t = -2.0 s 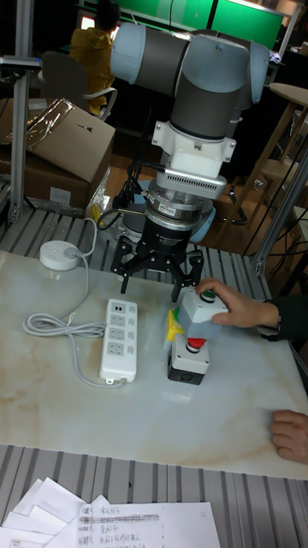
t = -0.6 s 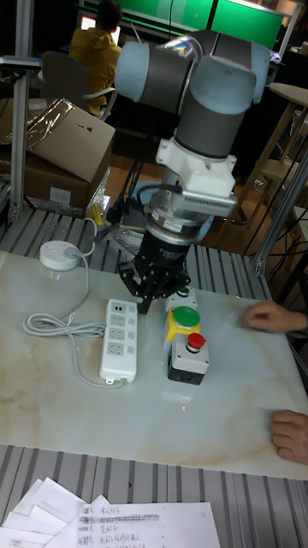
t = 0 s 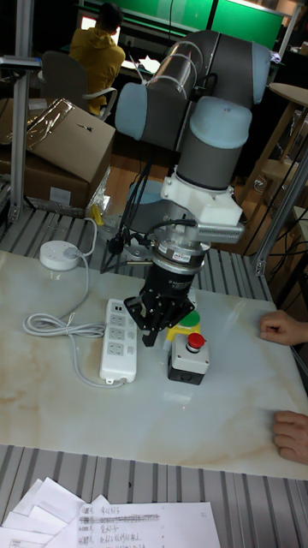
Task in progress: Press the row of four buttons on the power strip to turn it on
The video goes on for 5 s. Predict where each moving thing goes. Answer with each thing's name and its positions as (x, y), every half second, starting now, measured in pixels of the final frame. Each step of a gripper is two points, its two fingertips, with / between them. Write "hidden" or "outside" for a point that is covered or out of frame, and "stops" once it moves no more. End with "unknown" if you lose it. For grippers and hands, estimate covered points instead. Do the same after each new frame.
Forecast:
black two-finger gripper: (146, 344)/(151, 345) (150, 335)/(154, 335) (163, 307)/(167, 307) (162, 307)/(167, 307) (153, 327)/(158, 327) (144, 343)/(148, 342) (134, 346)/(138, 345) (127, 348)/(131, 348) (128, 350)/(132, 350) (128, 353)/(132, 352) (130, 349)/(133, 348)

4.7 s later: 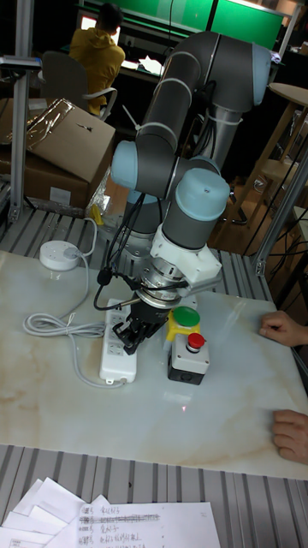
black two-finger gripper: (128, 353)/(132, 353) (131, 346)/(135, 345) (133, 339)/(137, 339) (132, 339)/(136, 338) (131, 338)/(135, 337) (130, 338)/(134, 337) (131, 334)/(135, 333) (134, 324)/(138, 323) (134, 321)/(138, 320) (131, 323)/(135, 322) (127, 320)/(131, 319)

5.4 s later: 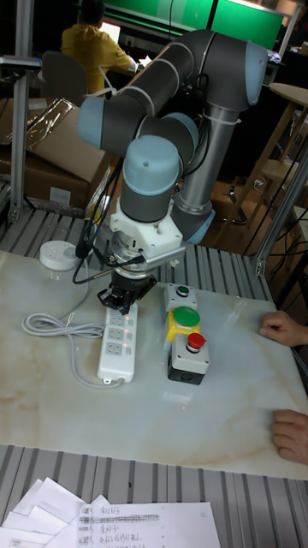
black two-finger gripper: (123, 314)/(127, 313) (127, 310)/(131, 309) (130, 309)/(134, 308) (131, 311)/(135, 310) (127, 310)/(131, 309) (125, 307)/(129, 306) (128, 308)/(132, 307) (132, 309)/(136, 308) stops

